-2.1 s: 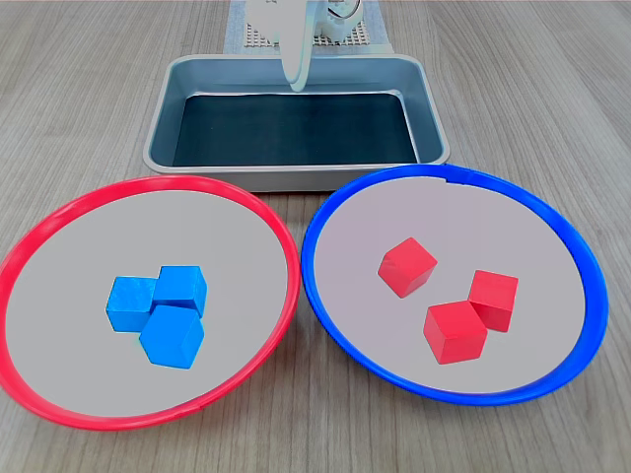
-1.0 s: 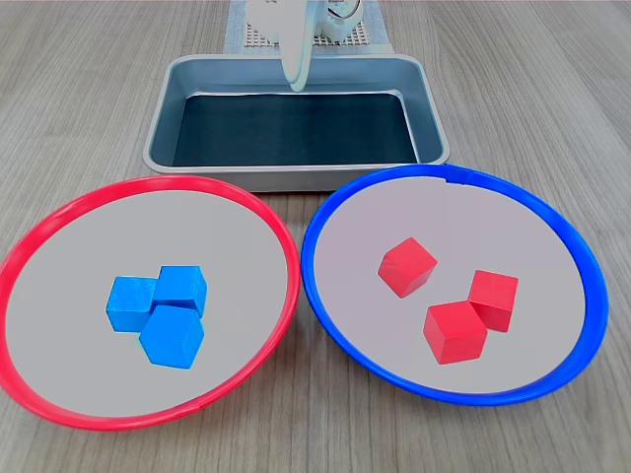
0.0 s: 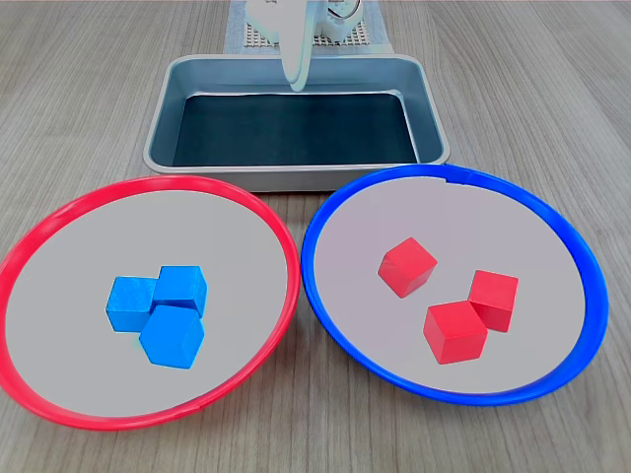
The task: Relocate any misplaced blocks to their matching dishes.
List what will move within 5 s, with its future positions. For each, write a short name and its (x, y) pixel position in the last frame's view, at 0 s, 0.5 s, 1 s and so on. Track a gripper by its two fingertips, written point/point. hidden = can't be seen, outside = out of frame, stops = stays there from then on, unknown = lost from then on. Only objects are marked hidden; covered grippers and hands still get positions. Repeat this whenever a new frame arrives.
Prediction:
blue cube: (132, 304) (132, 304) (132, 304) (132, 304) (132, 304) (130, 305) (118, 320) (107, 331) stops
blue cube: (180, 291) (180, 291) (180, 291) (180, 291) (180, 291) (179, 291) (165, 293) (172, 291) (257, 272) (342, 254) (366, 293)
white robot gripper: (293, 84)/(298, 91) (293, 84)/(298, 91) outside (177, 126)/(215, 129) (144, 213)/(224, 223) (146, 264)/(236, 273) (133, 284)/(209, 290) (140, 296)/(204, 302) (230, 273)/(286, 296) (319, 251)/(368, 289) (334, 286)/(383, 327)

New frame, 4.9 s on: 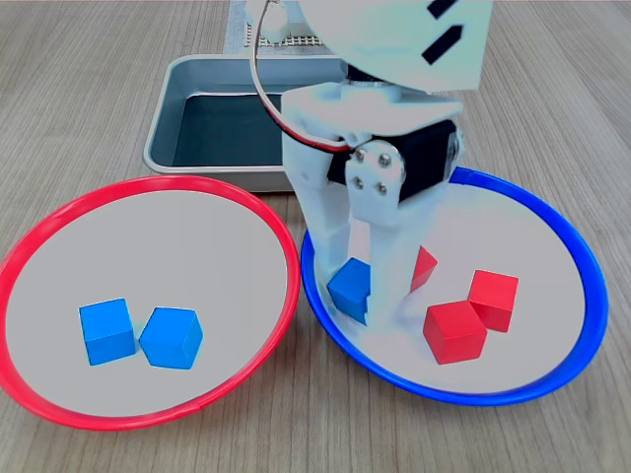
blue cube: (355, 291) (411, 301) stops
red cube: (407, 267) (420, 264) (420, 264) (420, 264) (419, 264) (415, 261) (394, 255) (313, 247) (232, 238) (200, 247) (200, 268)
white robot gripper: (332, 286)/(376, 327) (341, 286)/(411, 326) (387, 201)/(467, 243) (385, 229)/(461, 275) (380, 250)/(446, 285) (382, 258)/(444, 281) (364, 255)/(422, 279) (283, 252)/(344, 273) (202, 248)/(266, 267) (168, 256)/(237, 273) (166, 272)/(241, 288)

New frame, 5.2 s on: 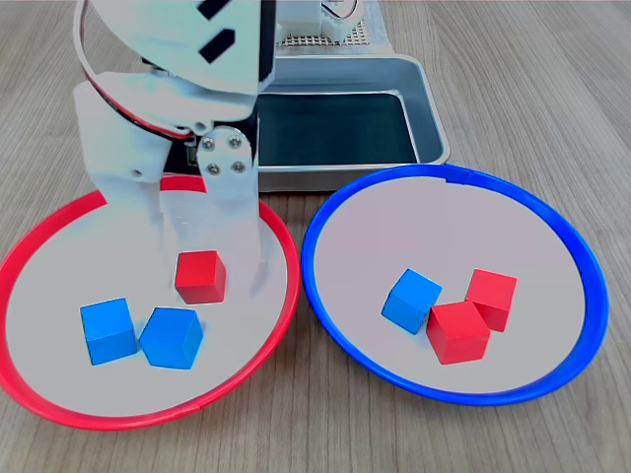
blue cube: (108, 331) (108, 331) (108, 331) (105, 331) (93, 333) (83, 335) (83, 336) (100, 335) (111, 334) stops
blue cube: (172, 337) (172, 337) (171, 338) (169, 341) (169, 341) (169, 341) (158, 339) (211, 305) (282, 249) (352, 209) (395, 232)
white robot gripper: (166, 278)/(243, 294) (132, 282)/(225, 305) (149, 298)/(235, 311) (142, 313)/(231, 326) (130, 328)/(224, 341) (124, 342)/(216, 352) (122, 345)/(194, 358) (177, 311)/(245, 327) (251, 254)/(313, 272) (324, 210)/(379, 233) (365, 227)/(420, 256)

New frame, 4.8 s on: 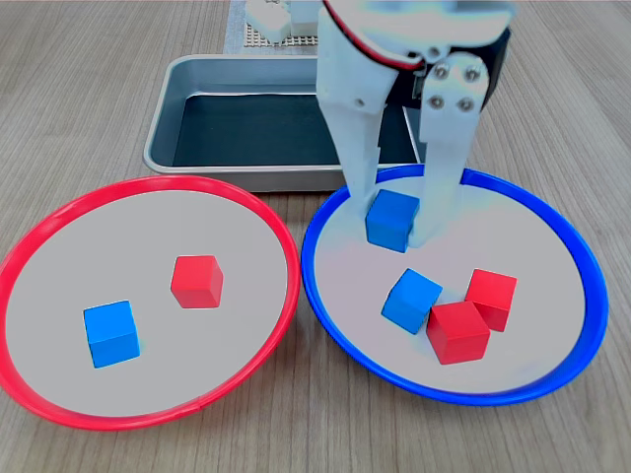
blue cube: (391, 220) (399, 251) (405, 255) (410, 259) (412, 260) (411, 260) (406, 258) (398, 257) stops
red cube: (490, 300) (490, 300) (490, 300) (490, 300) (490, 300) (487, 299) (482, 297) (474, 293) (428, 288) (336, 287) (243, 286)
white robot gripper: (363, 215)/(416, 244) (369, 246)/(426, 273) (383, 235)/(451, 261) (397, 223)/(477, 249) (436, 246)/(523, 261) (447, 282)/(532, 297) (440, 293)/(514, 310) (439, 294)/(504, 306) (398, 293)/(459, 303) (305, 293)/(369, 307) (212, 293)/(279, 311)

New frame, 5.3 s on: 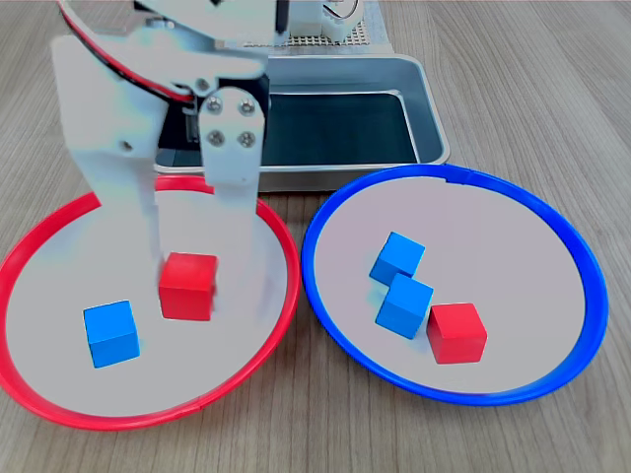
blue cube: (111, 334) (111, 334) (111, 334) (111, 334) (111, 334) (111, 334) (111, 334) (114, 335) (118, 336) (126, 327) (192, 272)
red cube: (187, 286) (197, 311) (202, 318) stops
white robot gripper: (156, 294)/(225, 313) (164, 313)/(231, 331) (160, 302)/(231, 326) (109, 258)/(164, 293) (92, 255)/(123, 298) (101, 281)/(120, 329) (102, 305)/(117, 356) (105, 320)/(117, 373) (108, 320)/(118, 373) (114, 314)/(119, 362) (170, 264)/(193, 308)

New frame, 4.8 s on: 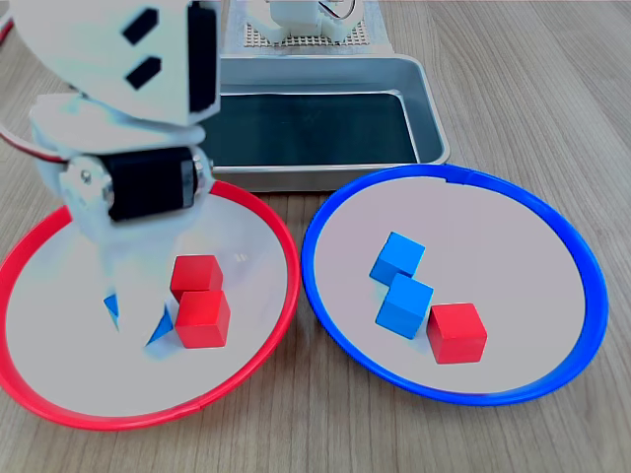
blue cube: (138, 317) (272, 204) (400, 209) (466, 233) (443, 277) (444, 286) (445, 288) (443, 286) stops
white robot gripper: (124, 305)/(133, 355) (240, 201)/(284, 238) (367, 213)/(421, 239) (434, 225)/(497, 244) (418, 238)/(486, 253) (430, 256)/(503, 258) (420, 330)/(496, 304) (415, 355)/(491, 322) (434, 354)/(514, 320) (432, 348)/(513, 315) (433, 340)/(513, 306)

